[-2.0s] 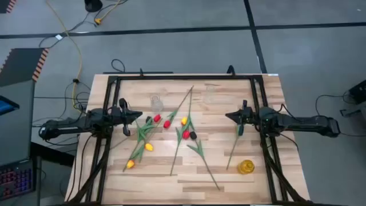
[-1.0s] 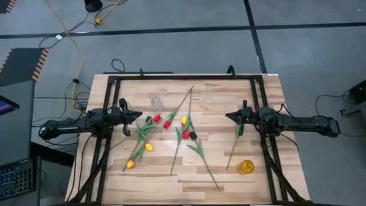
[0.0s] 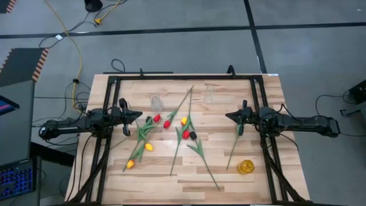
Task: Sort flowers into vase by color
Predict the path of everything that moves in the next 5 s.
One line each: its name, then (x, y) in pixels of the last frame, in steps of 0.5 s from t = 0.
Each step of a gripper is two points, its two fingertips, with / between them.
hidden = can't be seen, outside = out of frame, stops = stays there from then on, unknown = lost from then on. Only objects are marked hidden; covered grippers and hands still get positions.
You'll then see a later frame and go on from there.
yellow tulip: (141, 130) (141, 130) (141, 130) (141, 130) (141, 130) (141, 130) (141, 130) (141, 130) (141, 130) (143, 127) (147, 122)
robot's left gripper: (143, 114)/(143, 114) (142, 111)/(142, 111) (141, 106)/(142, 111) (139, 102)/(141, 109) (138, 104)/(141, 112) (137, 111)/(138, 119) (136, 118)/(134, 124) (137, 121)/(134, 126) (139, 122)/(136, 127) (136, 125)/(136, 125) (134, 120)/(134, 120)

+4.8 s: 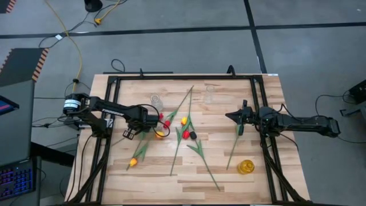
yellow tulip: (144, 125) (151, 118) (159, 111) (165, 103) (157, 89) (149, 83) (148, 83) (156, 88) (161, 91) stops
robot's left gripper: (135, 124)/(135, 124) (135, 116)/(135, 116) (149, 112)/(149, 112) (162, 106)/(162, 106) (157, 90)/(157, 90) (151, 86)/(151, 86) (152, 87)/(152, 87) (158, 92)/(158, 92) (159, 93)/(160, 94) (155, 92)/(159, 98) (151, 97)/(155, 103)

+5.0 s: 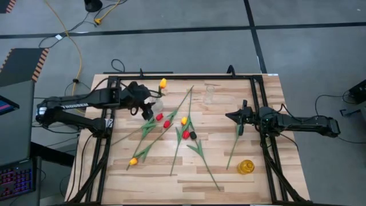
yellow tulip: (148, 148) (148, 148) (148, 148) (148, 148) (148, 148) (148, 148) (148, 148) (148, 148) (152, 152) (152, 146) (157, 139)
yellow tulip: (178, 141) (178, 141) (178, 141) (178, 141) (178, 141) (178, 141) (178, 141) (179, 143) (182, 149) (186, 152) (189, 152)
robot's left gripper: (151, 97)/(155, 103) (145, 115)/(149, 120) (145, 125)/(149, 131) (150, 135)/(153, 142) (150, 146)/(153, 153) (148, 144)/(150, 149) (148, 145)/(150, 150) (149, 148)/(149, 149) (154, 153)/(154, 153) (155, 146)/(155, 146) (159, 138)/(159, 138)
robot's right gripper: (225, 115)/(226, 115) (225, 115)/(226, 115) (225, 115)/(226, 115) (225, 115)/(226, 115) (225, 115)/(226, 114) (225, 115)/(226, 114) (225, 115)/(226, 114) (226, 114)/(226, 112) (226, 115)/(227, 108) (226, 115)/(227, 107) (224, 111)/(226, 103)

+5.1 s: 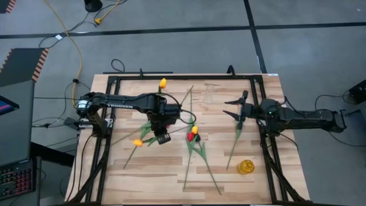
yellow tulip: (158, 137) (177, 127) (185, 125) (186, 125) (187, 125) (190, 123) (195, 118) (201, 113) (206, 107) (199, 108) (192, 110)
robot's left gripper: (162, 136)/(162, 137) (179, 128)/(180, 128) (188, 126)/(188, 126) (188, 126)/(188, 126) (188, 125)/(189, 126) (188, 120)/(189, 124) (187, 106)/(187, 111) (175, 103)/(175, 110) (184, 110)/(184, 117) (193, 106)/(195, 112) (195, 108)/(196, 115)
robot's right gripper: (222, 111)/(224, 103) (209, 118)/(209, 110) (195, 123)/(193, 116) (191, 120)/(190, 116) (191, 118)/(191, 118) (194, 119)/(194, 119) (205, 117)/(205, 116) (212, 110)/(212, 110) (205, 108)/(205, 107) (197, 109)/(197, 109) (189, 111)/(189, 111)

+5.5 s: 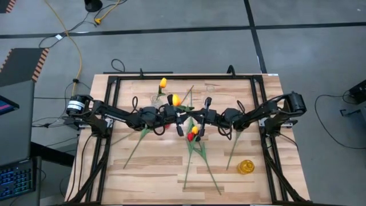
yellow tulip: (188, 111) (187, 111) (176, 106) (157, 97) (140, 89) (144, 86) (151, 88) (155, 90) (155, 95) (155, 98) (153, 99)
robot's left gripper: (195, 109)/(195, 111) (194, 109)/(195, 109) (185, 106)/(185, 106) (164, 97)/(165, 97) (146, 88)/(147, 88) (150, 85)/(150, 85) (156, 87)/(156, 87) (159, 91)/(159, 91) (158, 90)/(160, 93) (155, 92)/(160, 97) (148, 93)/(153, 99)
robot's right gripper: (187, 112)/(187, 112) (186, 113)/(187, 110) (185, 119)/(187, 110) (185, 120)/(187, 112) (185, 120)/(187, 112) (185, 120)/(187, 112) (185, 120)/(187, 112) (185, 120)/(187, 111) (185, 120)/(187, 111) (185, 120)/(187, 111) (187, 117)/(190, 109)

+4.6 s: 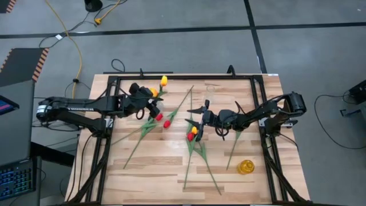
black tulip: (237, 138) (237, 138) (237, 138) (237, 138) (237, 138) (237, 138) (237, 138) (239, 138) (237, 135) (224, 126) (213, 113)
amber glass vase: (246, 167) (246, 167) (246, 167) (246, 167) (246, 167) (246, 167) (246, 167) (247, 167) (253, 167) (256, 167) (256, 167)
robot's left gripper: (154, 92)/(159, 98) (146, 93)/(151, 100) (140, 95)/(145, 101) (142, 97)/(146, 103) stops
robot's right gripper: (185, 119)/(187, 111) (189, 116)/(192, 107) (209, 114)/(212, 108) (223, 119)/(228, 116) (234, 131)/(239, 129) (237, 132)/(243, 131) (237, 134)/(243, 132) (238, 134)/(240, 133) (236, 130)/(236, 130) (220, 122)/(221, 122) (211, 110)/(211, 109)

